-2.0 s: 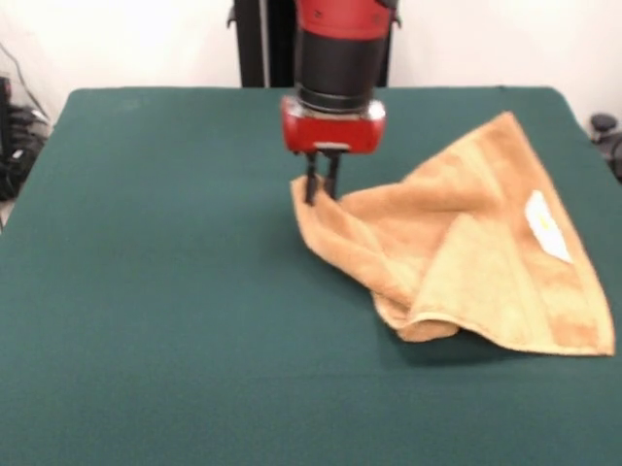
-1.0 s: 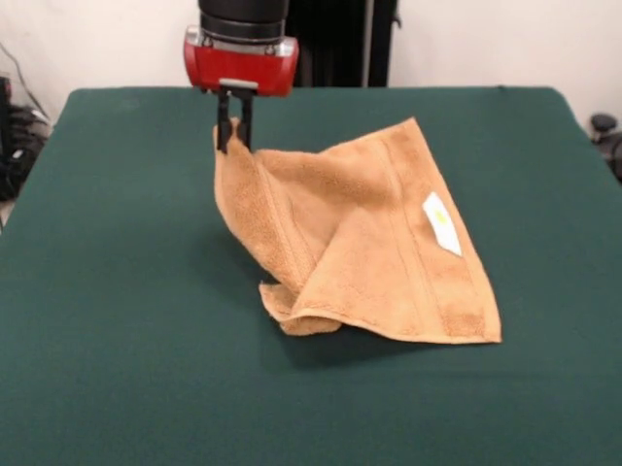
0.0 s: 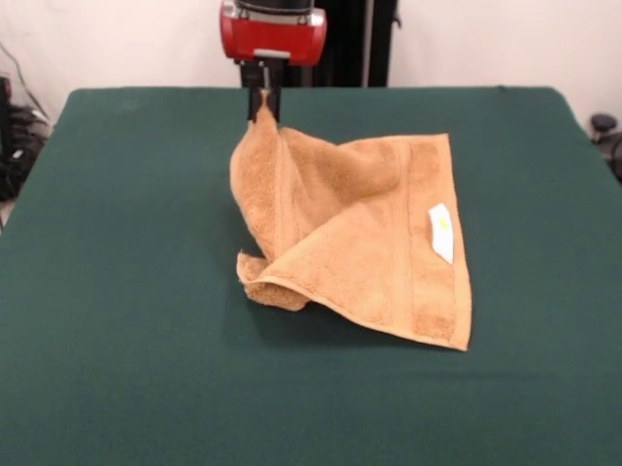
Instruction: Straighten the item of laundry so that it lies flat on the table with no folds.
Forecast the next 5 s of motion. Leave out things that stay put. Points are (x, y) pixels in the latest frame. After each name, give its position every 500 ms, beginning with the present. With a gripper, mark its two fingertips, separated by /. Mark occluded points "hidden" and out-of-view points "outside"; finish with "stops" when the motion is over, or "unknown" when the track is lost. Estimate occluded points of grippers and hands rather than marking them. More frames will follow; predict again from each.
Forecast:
orange towel: (355, 228) (353, 226) (353, 224) (350, 225) (348, 226) (347, 230) (345, 236) stops
gripper: (261, 131)/(261, 131) (269, 127)/(269, 127) (270, 125)/(270, 125) (276, 124)/(261, 123) (292, 124)/(255, 122) (294, 124)/(257, 122) (286, 109)/(248, 106) (278, 63)/(239, 57) (309, 79)/(268, 74) (344, 120)/(303, 117) (365, 161)/(325, 160)

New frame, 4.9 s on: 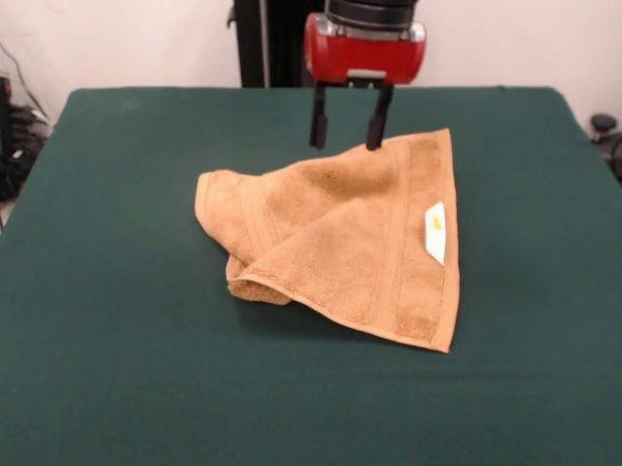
orange towel: (345, 237) (345, 237) (345, 237) (345, 237) (345, 237) (345, 237) (345, 240) (346, 246) (346, 251) stops
gripper: (362, 156)/(322, 155) (392, 185)/(352, 184) (424, 214)/(385, 215) (437, 240)/(397, 242) (436, 264)/(396, 266) (434, 294)/(394, 296) (433, 329)/(394, 331) (434, 340)/(395, 343) (416, 354)/(415, 354) stops

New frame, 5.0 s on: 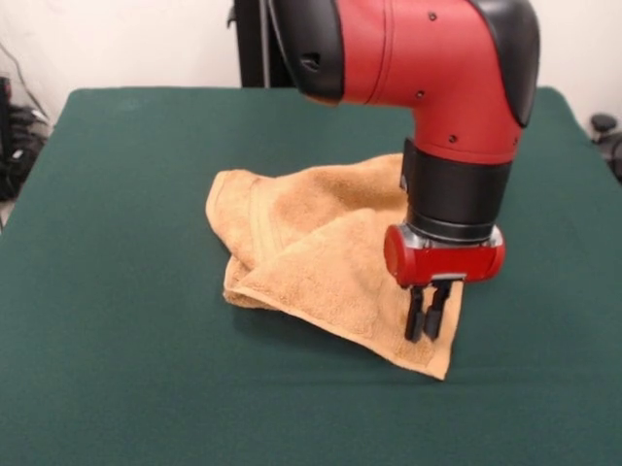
orange towel: (349, 251) (366, 255) (408, 268) (427, 270) (431, 271) (433, 272) (435, 285) (435, 288) (436, 291) (441, 296) (441, 296)
gripper: (419, 353)/(419, 353) (470, 336)/(470, 336) (558, 322)/(558, 322) (598, 309)/(598, 309) (587, 305)/(587, 305) (612, 294)/(612, 294) outside outside outside outside/(608, 285) outside/(615, 281)

